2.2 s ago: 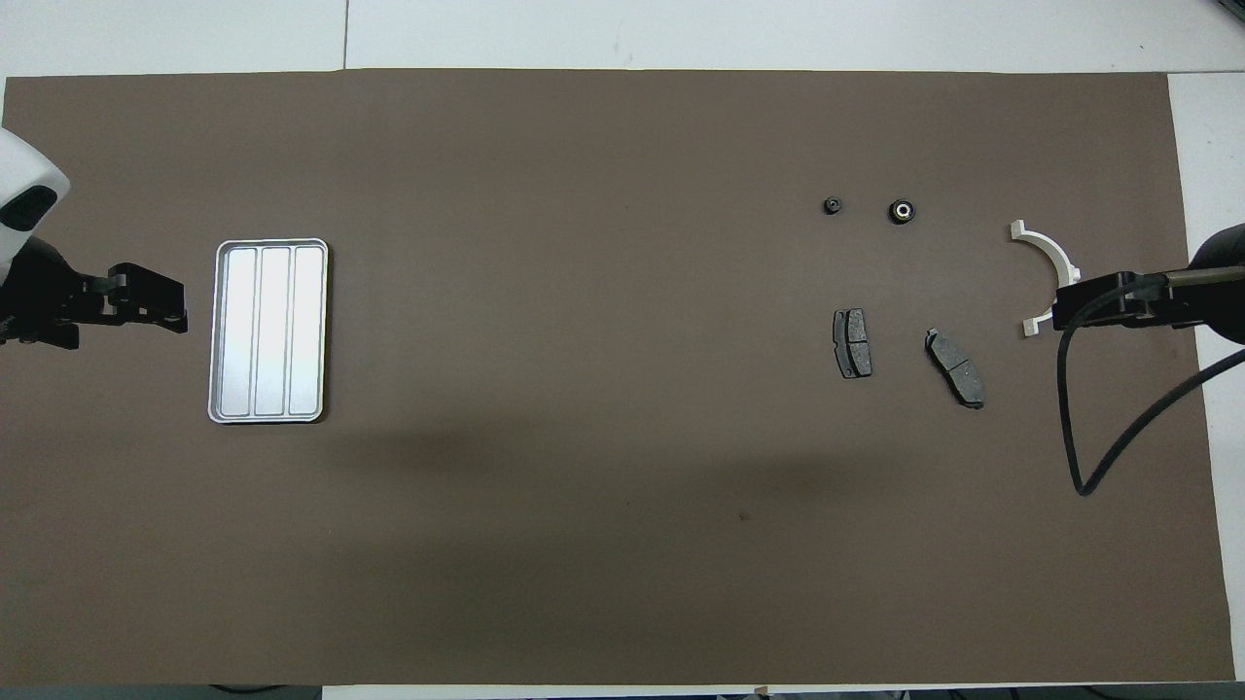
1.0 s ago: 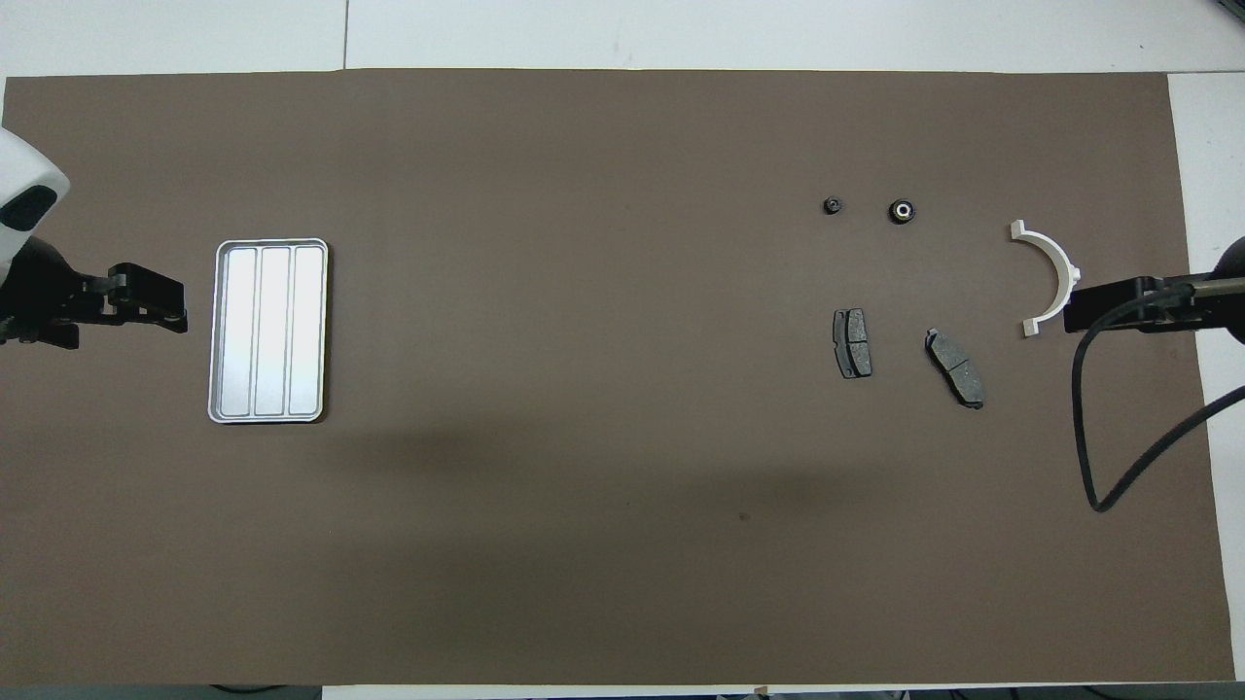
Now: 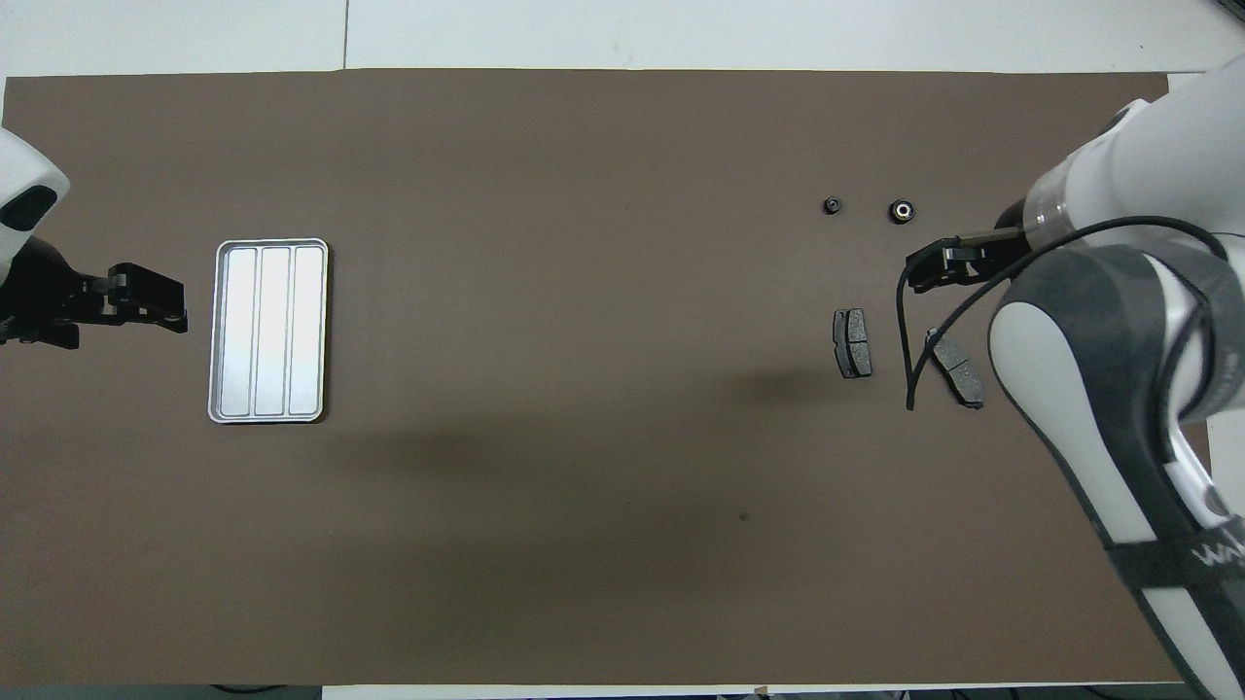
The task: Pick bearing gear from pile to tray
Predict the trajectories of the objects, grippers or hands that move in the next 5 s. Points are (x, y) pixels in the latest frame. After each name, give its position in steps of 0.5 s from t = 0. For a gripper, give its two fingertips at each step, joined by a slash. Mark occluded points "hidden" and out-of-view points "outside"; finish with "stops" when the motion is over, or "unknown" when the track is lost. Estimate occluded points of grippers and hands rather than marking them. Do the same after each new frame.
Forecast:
robot's right gripper: (1007, 276)/(918, 280) (906, 255)/(833, 252) (879, 238)/(813, 231) (875, 223)/(811, 214) (869, 224)/(813, 214) (851, 217)/(827, 212) (847, 214)/(833, 211) (850, 213)/(837, 210) (850, 215)/(836, 212) (869, 219)/(854, 217) (833, 237)/(816, 233)

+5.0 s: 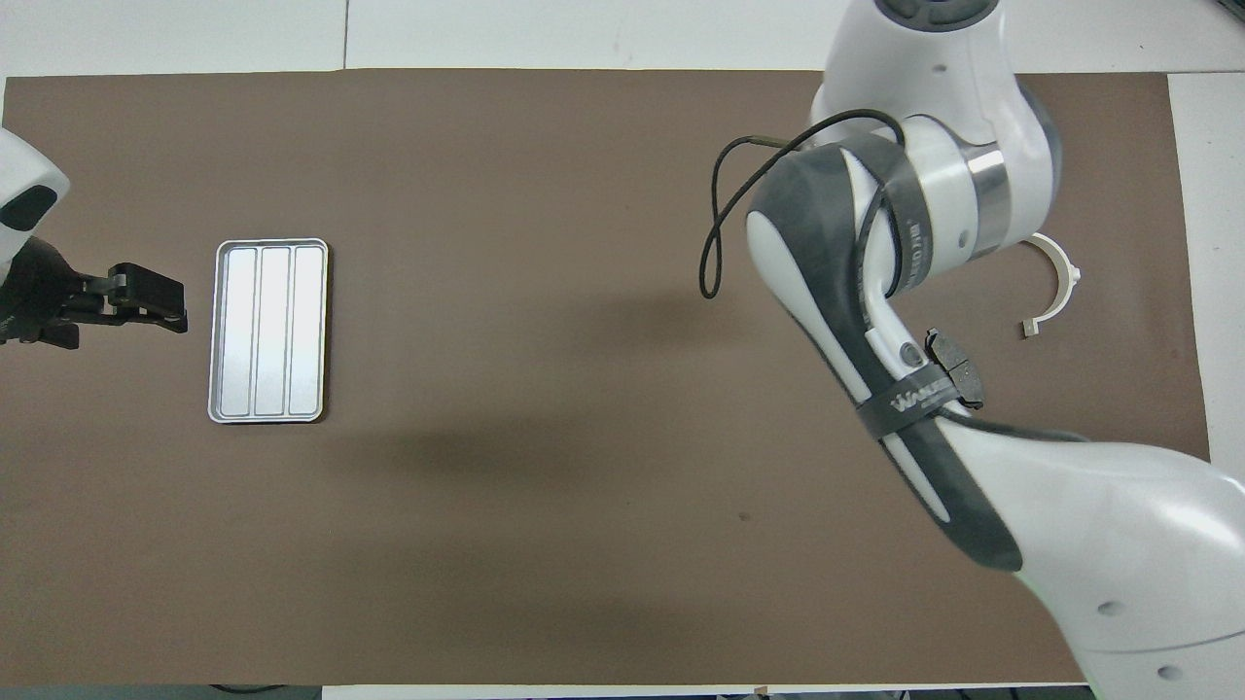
robot's left gripper: (174, 320)/(71, 336) (174, 320)/(71, 336) (174, 320)/(71, 336) (174, 320)/(71, 336) (174, 320)/(71, 336) (174, 320)/(71, 336) (174, 320)/(71, 336) (188, 321)/(84, 333) (264, 301)/(166, 321) (493, 304)/(419, 337) (590, 298)/(527, 327)
robot's right gripper: (819, 243)/(802, 238) (622, 312)/(607, 303) (548, 344)/(536, 335) (556, 346)/(545, 337) (557, 348)/(545, 338) (613, 330)/(558, 285) (883, 205)/(803, 191) (964, 203)/(892, 192) (953, 199)/(885, 186) (934, 205)/(869, 189) (927, 217)/(868, 202)

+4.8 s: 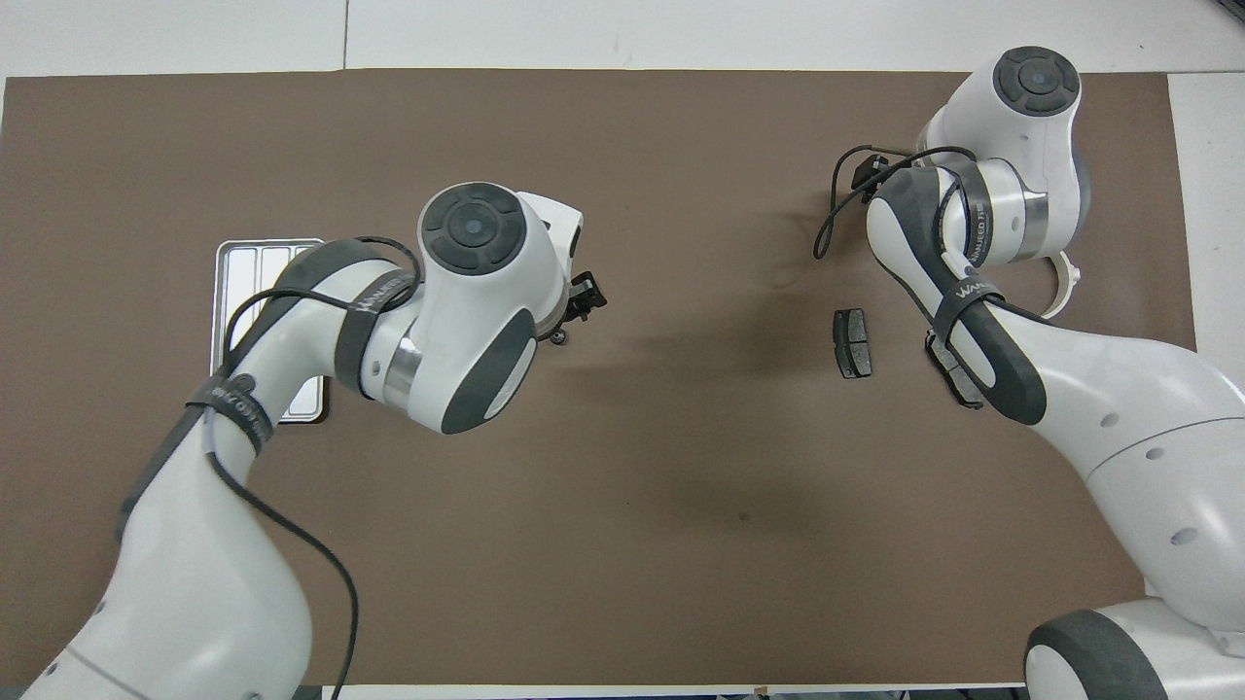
small black bearing gear: (556, 336) hidden hidden hidden hidden (311, 335) (266, 354) (269, 360) stops
robot's left gripper: (578, 309)/(511, 340) (583, 304)/(523, 332) (585, 321)/(531, 345) (560, 332)/(545, 339) (480, 306)/(463, 314) (272, 326)/(251, 330) (275, 355)/(257, 357) (271, 363)/(255, 365) (284, 360)/(245, 364) (263, 343)/(188, 351) (288, 338)/(212, 349)
robot's right gripper: (932, 212)/(868, 196) (925, 218)/(872, 204) (920, 215)/(886, 206) (917, 216)/(893, 209) (924, 226)/(899, 220) (919, 230)/(890, 221) (688, 285)/(662, 268) (571, 329)/(550, 312) (569, 320)/(549, 305) (572, 324)/(552, 310) (595, 326)/(553, 295)

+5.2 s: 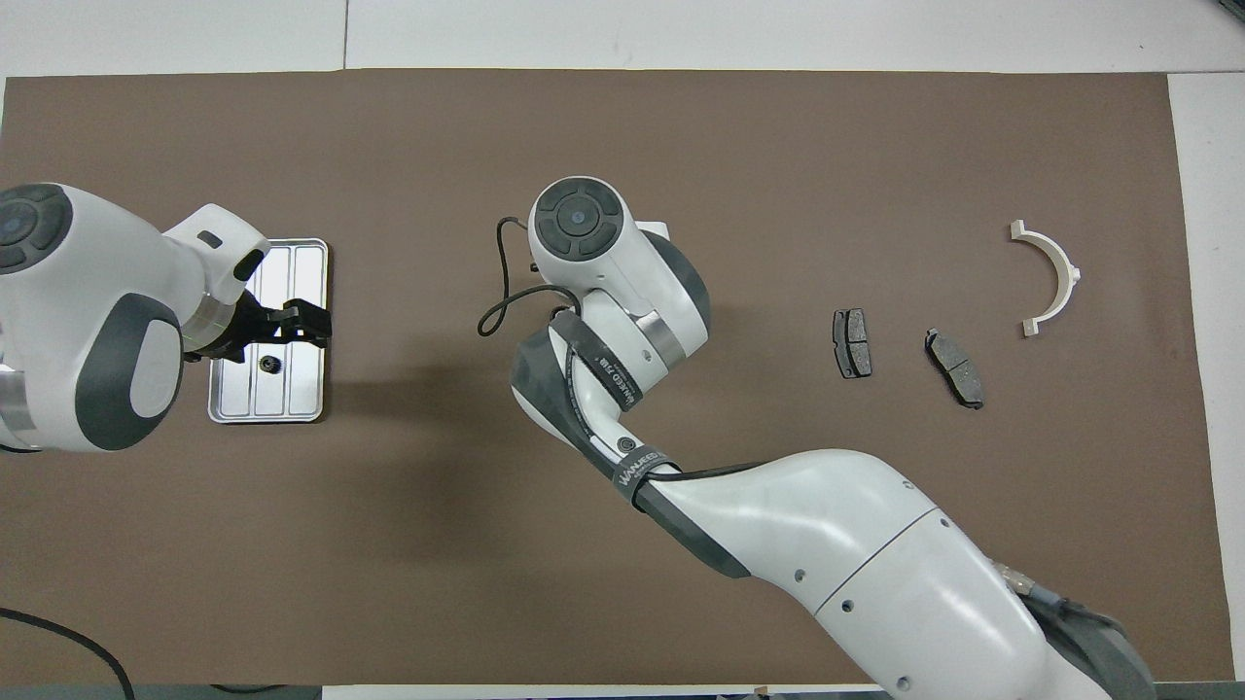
larger black bearing gear: hidden (562, 319) (562, 319) hidden hidden hidden hidden (291, 298) (273, 301) stops
robot's left gripper: (316, 336)/(240, 351) (453, 328)/(381, 353) (576, 307)/(517, 338) (579, 309)/(532, 336) (576, 313)/(545, 332) (564, 316)/(543, 329) (432, 292)/(406, 304) (298, 299)/(271, 306) (283, 299)/(257, 305) (282, 299)/(257, 304) (281, 303)/(241, 312)
robot's right gripper: (615, 312)/(562, 270) (692, 264)/(629, 228) (805, 220)/(734, 201) (948, 196)/(868, 196) (1081, 241)/(984, 248) (1171, 269)/(1060, 280) (1156, 285)/(1048, 291) (1156, 295)/(1050, 300) stops

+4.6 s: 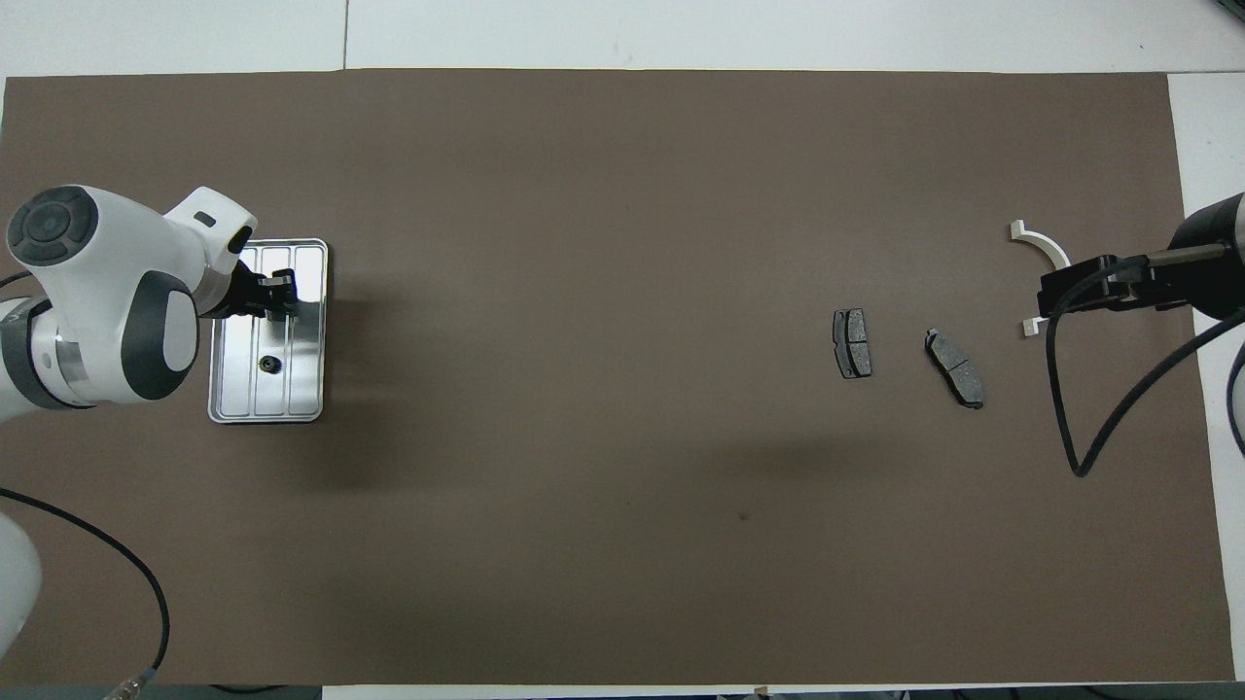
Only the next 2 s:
robot's left gripper: (284, 301)/(260, 306) (278, 301)/(226, 314) (166, 320)/(75, 343) (90, 334)/outside (106, 329)/outside

